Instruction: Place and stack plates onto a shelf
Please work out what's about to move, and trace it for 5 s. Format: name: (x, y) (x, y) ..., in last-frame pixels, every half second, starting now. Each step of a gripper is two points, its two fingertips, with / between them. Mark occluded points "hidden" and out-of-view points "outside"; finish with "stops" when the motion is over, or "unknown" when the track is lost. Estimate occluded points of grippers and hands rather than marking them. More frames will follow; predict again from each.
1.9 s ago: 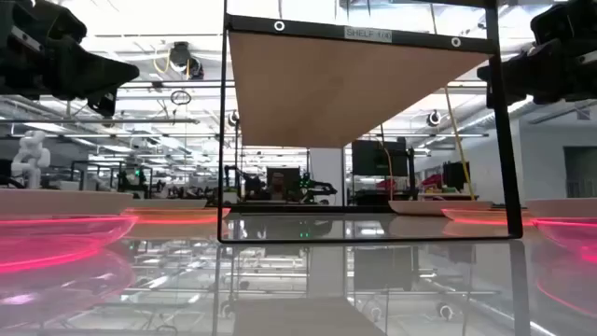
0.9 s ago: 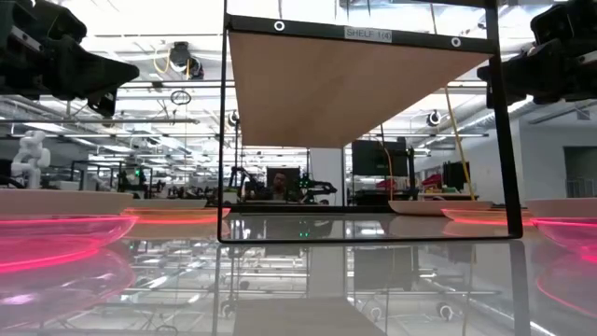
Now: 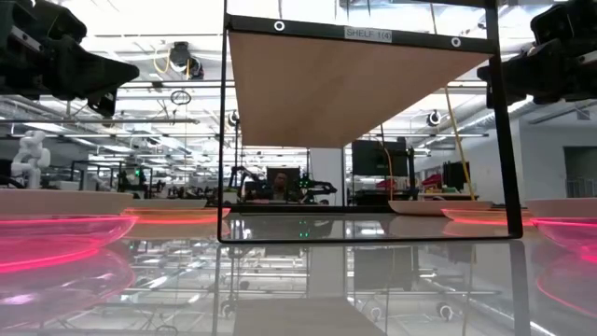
robot's left gripper: (137, 73)/(137, 73) (137, 73)/(137, 73) (137, 73)/(137, 73) (137, 73)/(137, 72) (137, 62)/(137, 62) outside outside outside outside outside outside
robot's right gripper: (486, 83)/(486, 83) (486, 83)/(486, 83) (486, 83)/(486, 83) (486, 83)/(486, 83) (486, 82)/(486, 82) (486, 83)/(486, 83) (486, 83)/(486, 83) (486, 82)/(486, 82) (475, 23)/(475, 23) outside (435, 20)/(435, 20)

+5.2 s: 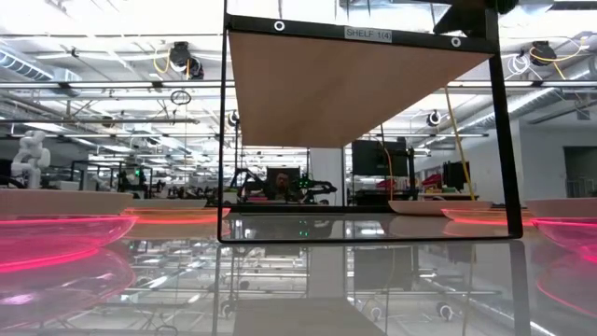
beige plate: (21, 204) (21, 204) (21, 204) (21, 204) (21, 204) (23, 204) (30, 204) (31, 204) (37, 189) (50, 181) (63, 175)
robot's left gripper: outside (147, 25)/(146, 24) (110, 125)/(110, 125) (102, 144)/(101, 143) (65, 179)/(61, 179) (59, 194)/(55, 198) (75, 180)/(73, 185) (60, 193)/(57, 203) (53, 212)/(51, 215) (66, 203)/(66, 203) (89, 159)/(88, 159)
robot's right gripper: (437, 31)/(437, 31) (452, 74)/(452, 74) (455, 83)/(455, 83) (455, 84)/(455, 84) (456, 94)/(456, 94) (449, 88)/(449, 88) stops

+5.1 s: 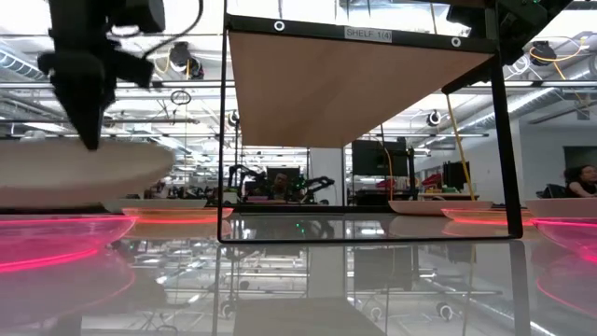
beige plate: (65, 174) (94, 110) (124, 47) (179, 25) (240, 21) hidden hidden hidden hidden hidden hidden
robot's left gripper: (94, 146)/(94, 146) (108, 114)/(108, 113) (134, 70)/(133, 70) (182, 32)/(182, 32) (228, 16)/(228, 15) (250, 53)/(250, 53) (263, 85)/(265, 84) (264, 91)/(265, 90) (271, 105)/(273, 104) (253, 77)/(254, 76) (236, 64)/(237, 64)
robot's right gripper: (447, 87)/(447, 87) (447, 86)/(447, 86) (447, 86)/(447, 86) (446, 86)/(446, 86) (446, 86)/(446, 86) (444, 84)/(444, 84) (446, 89)/(446, 89) (452, 103)/(452, 103) stops

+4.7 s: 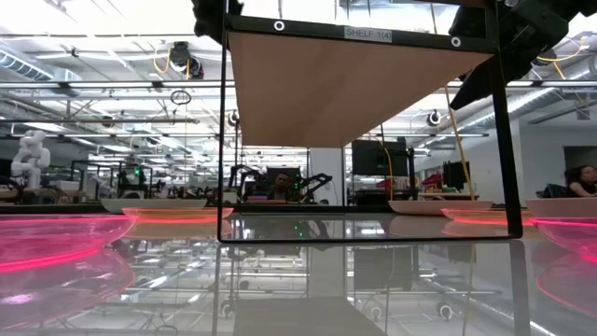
robot's left gripper: (243, 58)/(243, 57) (235, 76)/(235, 75) (237, 104)/(238, 104) (240, 107)/(240, 107) (239, 110)/(240, 110) (234, 99)/(234, 98) (230, 87)/(230, 86) (228, 83)/(227, 82) stops
robot's right gripper: (456, 101)/(456, 101) (455, 100)/(455, 100) (451, 96)/(451, 96) (450, 106)/(450, 106) (447, 102)/(447, 102) (480, 128)/(480, 128) (493, 168)/(492, 168) (493, 189)/(488, 184) (501, 211)/(498, 204) (502, 212)/(502, 211) (501, 211)/(501, 211)

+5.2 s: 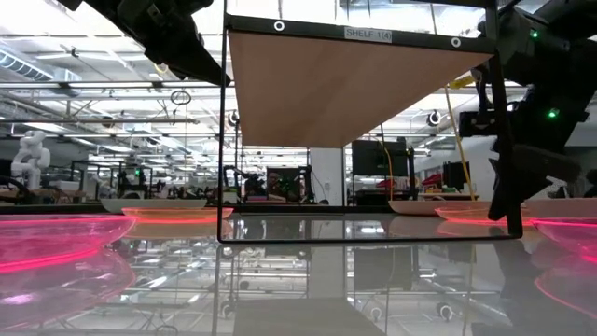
translucent orange plate: (496, 216) (496, 203) (507, 182) (499, 132) (468, 81) (439, 48) (410, 14) (377, 2) (357, 7) (352, 16) (352, 22)
robot's right gripper: (498, 208)/(498, 208) (495, 187)/(495, 187) (508, 155)/(508, 155) (499, 101)/(499, 101) (477, 43)/(477, 43) outside outside outside outside (428, 26)/(428, 26) (430, 54)/(430, 54)

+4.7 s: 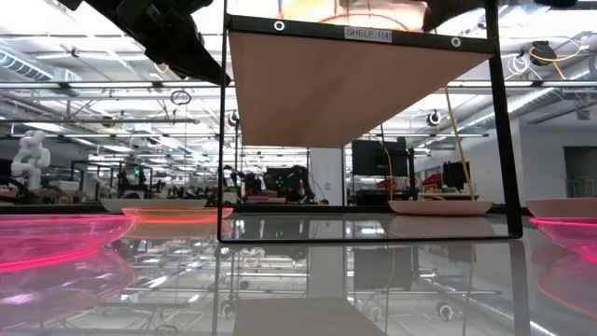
translucent orange plate: (353, 20) (351, 24) (349, 27) (349, 28) stops
robot's left gripper: (228, 83)/(227, 82) (228, 83)/(227, 82) (228, 83)/(227, 82) (228, 83)/(227, 82) (228, 83)/(227, 82) (228, 83)/(227, 82) (224, 89)/(223, 88) (216, 98)/(215, 97) (212, 105)/(211, 104) (202, 114)/(202, 114) (166, 137)/(166, 137)
robot's right gripper: (431, 36)/(431, 36) (427, 53)/(427, 53) (417, 55)/(417, 55) (416, 54)/(416, 54) (422, 47)/(408, 43) (439, 1)/outside outside outside (491, 34)/(481, 39) (491, 34)/(481, 39) (491, 28)/(483, 35)

